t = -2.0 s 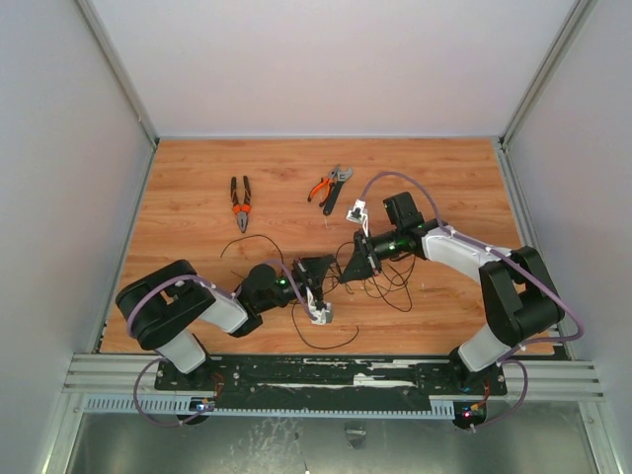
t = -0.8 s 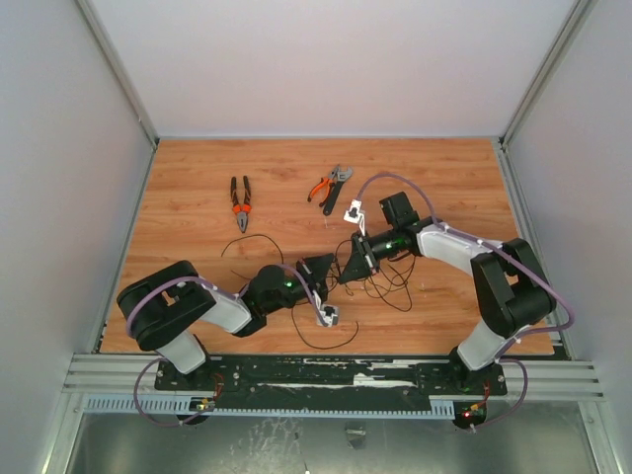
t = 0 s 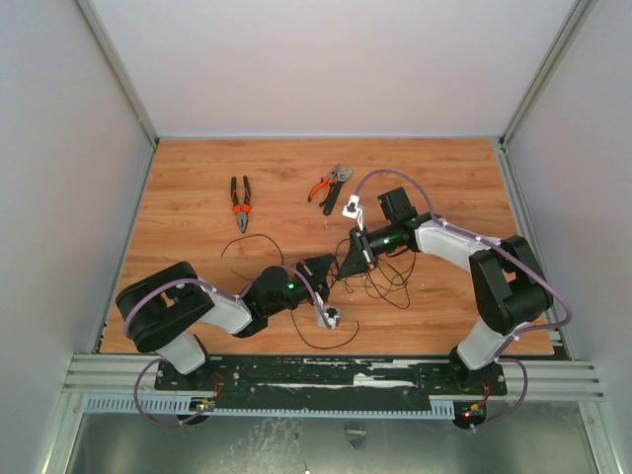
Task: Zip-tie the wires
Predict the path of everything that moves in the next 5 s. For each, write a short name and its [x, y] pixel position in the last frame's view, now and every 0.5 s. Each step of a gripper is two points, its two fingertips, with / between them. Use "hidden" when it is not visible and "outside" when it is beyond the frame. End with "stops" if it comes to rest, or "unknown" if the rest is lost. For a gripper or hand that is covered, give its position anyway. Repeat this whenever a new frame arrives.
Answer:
left gripper: [335, 255]/[335, 259] [334, 255]/[334, 259] [335, 263]/[335, 267] [334, 266]/[334, 270] stops
right gripper: [336, 276]/[338, 279] [338, 279]/[340, 283] [339, 285]/[341, 289] [340, 288]/[342, 292] [342, 287]/[344, 291] [341, 285]/[344, 289] [337, 283]/[340, 288] [335, 282]/[339, 287] stops

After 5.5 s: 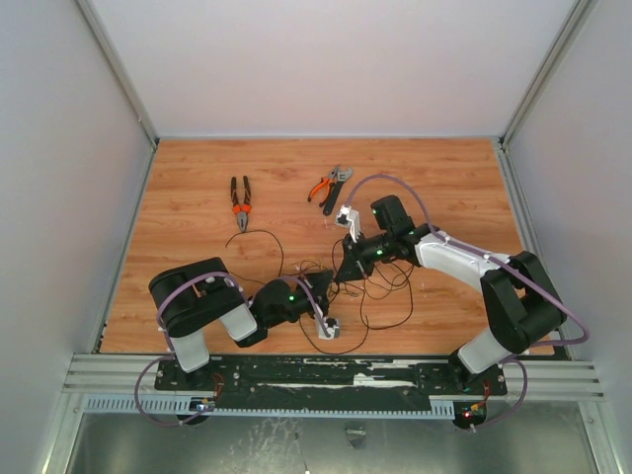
right gripper: [334, 279]/[337, 282] [333, 276]/[335, 280] [332, 267]/[334, 271] [335, 271]/[337, 275] [334, 278]/[337, 282] [334, 280]/[338, 285] [334, 282]/[338, 286] [335, 282]/[337, 285] [333, 276]/[335, 279] [332, 270]/[334, 273] [332, 265]/[334, 269]

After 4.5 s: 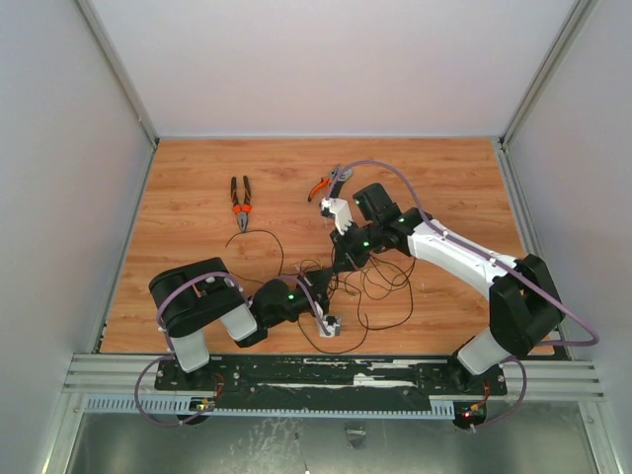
right gripper: [332, 270]/[334, 273] [332, 265]/[334, 269] [344, 264]/[339, 276] [350, 264]/[343, 283] [348, 271]/[343, 289] [345, 274]/[341, 291] [343, 277]/[339, 293] [340, 280]/[338, 292] [336, 283]/[336, 290] stops

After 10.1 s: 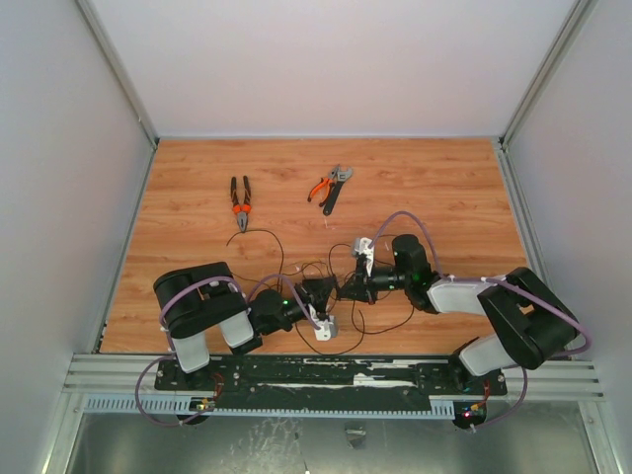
right gripper: [337, 292]/[338, 296] [337, 291]/[338, 295] [337, 291]/[338, 295] [337, 291]/[338, 295] [337, 291]/[338, 295] [337, 291]/[338, 295] [338, 291]/[339, 295] [341, 289]/[342, 293] [340, 289]/[341, 293] [341, 286]/[341, 293] [344, 280]/[342, 293]

